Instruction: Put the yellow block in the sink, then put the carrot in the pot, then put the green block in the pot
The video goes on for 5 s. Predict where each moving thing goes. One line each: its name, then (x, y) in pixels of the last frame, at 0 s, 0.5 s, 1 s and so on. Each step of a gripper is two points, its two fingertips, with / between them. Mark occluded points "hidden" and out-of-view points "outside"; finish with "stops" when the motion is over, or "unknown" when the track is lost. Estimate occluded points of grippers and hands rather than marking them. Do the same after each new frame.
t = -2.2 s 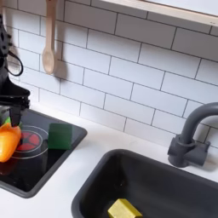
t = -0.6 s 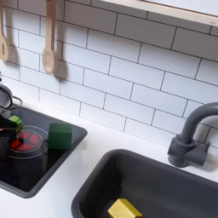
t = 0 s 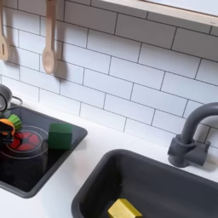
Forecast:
orange toy carrot: (3, 130) (7, 131) (18, 136) (27, 139) (29, 141) (29, 141) (28, 141) (25, 138) (22, 135) stops
gripper: outside outside/(2, 155) outside/(10, 150) (9, 142)/(11, 142) (5, 140)/(12, 141) (1, 136)/(28, 139) (4, 136)/(32, 139) (7, 140)/(34, 142) (9, 139)/(36, 141) (11, 135)/(38, 137) (15, 129)/(41, 130)

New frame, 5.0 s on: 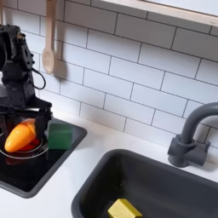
orange toy carrot: (22, 134) (22, 134) (22, 135) (23, 124) (25, 106) (8, 87) hidden hidden hidden hidden hidden
gripper: (15, 129)/(41, 130) (15, 132)/(40, 134) (15, 138)/(38, 139) (19, 135)/(38, 136) (21, 109)/(40, 110) (8, 87)/(27, 86) outside/(1, 88) outside outside outside outside

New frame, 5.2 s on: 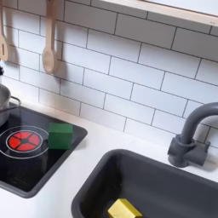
gripper: outside outside/(1, 86) outside/(23, 96) (12, 113)/(40, 112) (22, 116)/(51, 114) (23, 118)/(52, 117) (23, 119)/(52, 118) (29, 119)/(58, 118) (46, 126)/(74, 125) (49, 128)/(76, 128) (48, 127)/(75, 128)

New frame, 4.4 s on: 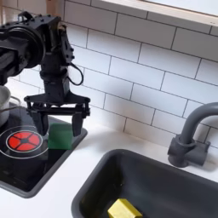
green block: (60, 136) (60, 136) (60, 136) (60, 137) (59, 137) (56, 137) (54, 137) (54, 138) (50, 128) (28, 100) (8, 87)
gripper: (48, 129)/(76, 129) (49, 127)/(76, 127) (47, 129)/(74, 130) (47, 131)/(73, 132) (46, 134)/(73, 134) (43, 141)/(69, 143) (44, 142)/(68, 144) (46, 142)/(66, 144) (47, 136)/(68, 137) (24, 106)/(46, 105) (0, 93)/(23, 90)

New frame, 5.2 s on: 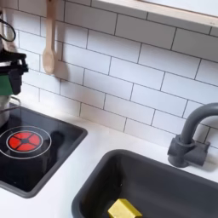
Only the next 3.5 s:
gripper: outside/(15, 87) outside outside outside outside/(2, 89) outside/(16, 92) outside/(15, 97) outside/(15, 99)

